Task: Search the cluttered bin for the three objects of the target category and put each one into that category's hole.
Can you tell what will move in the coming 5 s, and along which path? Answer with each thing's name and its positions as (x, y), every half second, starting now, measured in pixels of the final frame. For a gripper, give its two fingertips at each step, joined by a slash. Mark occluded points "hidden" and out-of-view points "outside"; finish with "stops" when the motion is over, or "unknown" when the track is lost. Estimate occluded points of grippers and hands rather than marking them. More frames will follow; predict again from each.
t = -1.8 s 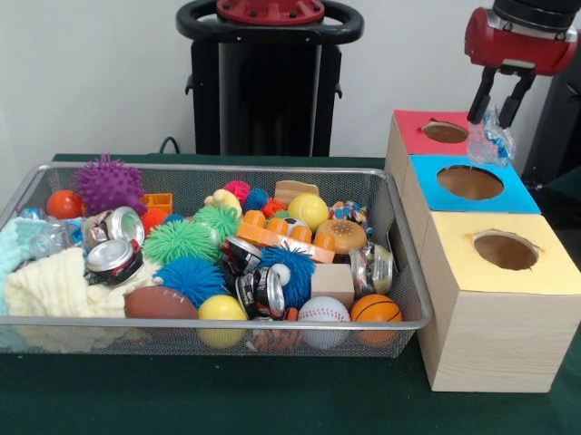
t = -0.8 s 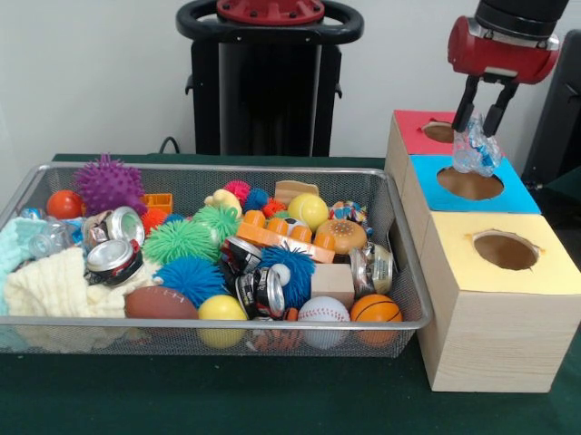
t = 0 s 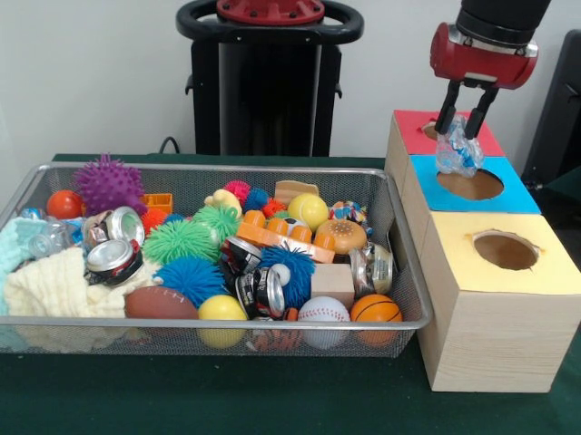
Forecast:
crushed clear plastic bottle: (459, 149) (459, 149) (460, 150) (460, 150) (463, 150) (468, 152) (478, 151) (482, 152) (486, 157) (487, 164) (476, 171)
gripper: (454, 131)/(441, 129) (454, 131)/(442, 129) (454, 133)/(442, 131) (454, 133)/(442, 131) (458, 133)/(445, 131) (462, 134)/(450, 132) (474, 134)/(462, 132) (478, 134)/(466, 132) (481, 138)/(469, 136) (482, 145)/(470, 144) (472, 153)/(460, 152)

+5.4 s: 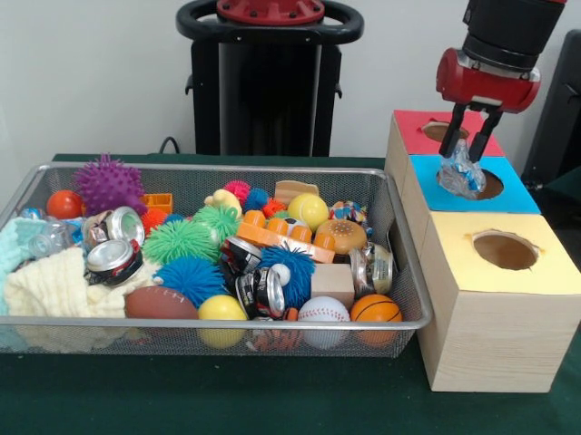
gripper: (457, 155)/(446, 153) (454, 155)/(443, 152) (450, 156)/(439, 155) (452, 156)/(440, 155) (457, 156)/(445, 155) (470, 155)/(438, 152) (459, 151)/(429, 147) (455, 149)/(425, 145) (429, 148)/(398, 143) (363, 143)/(330, 136) (276, 141)/(241, 133)

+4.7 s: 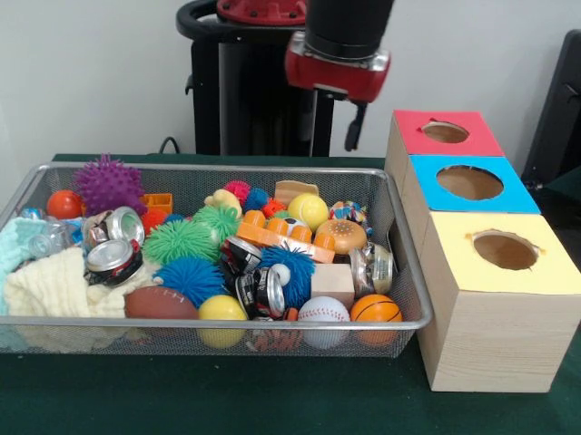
gripper: (330, 143)/(296, 136) (240, 142)/(205, 133) (188, 151)/(151, 141) (128, 172)/(89, 163) (97, 208)/(56, 202) (83, 232)/(42, 226) (63, 238)/(22, 232) (25, 229)/outside outside (25, 188)/outside (79, 192)/(44, 189)

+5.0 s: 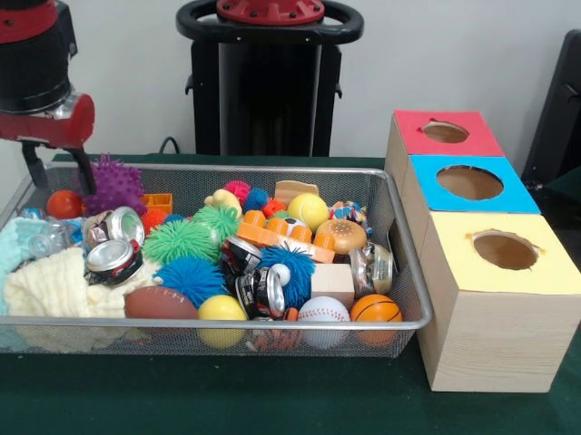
gripper: (63, 189)/(28, 184) (90, 205)/(55, 202) (71, 221)/(35, 220) (63, 222)/(27, 220) (56, 228)/(20, 226) (57, 227)/(22, 225) (86, 218)/(53, 217) (106, 221)/(73, 221) (96, 225)/(62, 225) stops

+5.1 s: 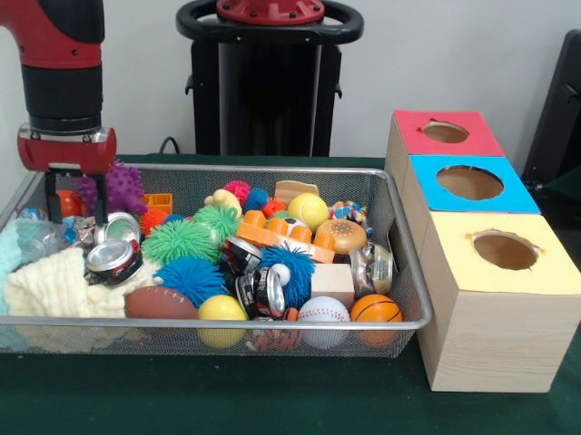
crushed clear plastic bottle: (48, 239) (46, 238) (54, 237) (54, 237) (54, 237) (56, 237) (57, 236) (59, 236) (66, 236) stops
crushed brown and silver can: (108, 232) (103, 232) (107, 233) (107, 233) (108, 233) (112, 234) (114, 234) (114, 234) (119, 230) (123, 227) (123, 227)
gripper: (94, 223)/(60, 222) (82, 222)/(47, 221) (70, 218)/(35, 216) (40, 212)/(6, 208) (38, 215)/(4, 213) (55, 226)/(22, 226) (60, 228)/(26, 228) (68, 229)/(36, 229) (90, 226)/(61, 228) (95, 227)/(95, 227) (102, 229)/(94, 230)

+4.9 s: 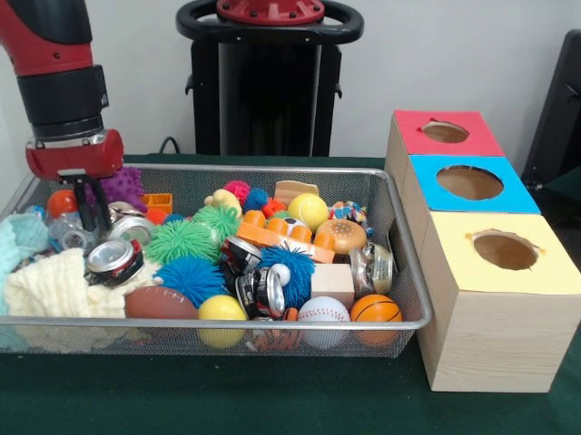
crushed clear plastic bottle: (72, 234) (66, 235) (61, 236) (60, 236) (60, 236) (59, 236) (55, 234) stops
crushed brown and silver can: (124, 227) (119, 227) (112, 229) stops
gripper: (100, 230)/(95, 230) (117, 227)/(85, 230) (106, 218)/(69, 219) (87, 210)/(49, 209) (99, 225)/(63, 226) (117, 240)/(83, 242) (104, 242)/(69, 243) (65, 215)/(27, 213) (45, 203)/(7, 200) (62, 214)/(26, 212) (71, 224)/(35, 223)

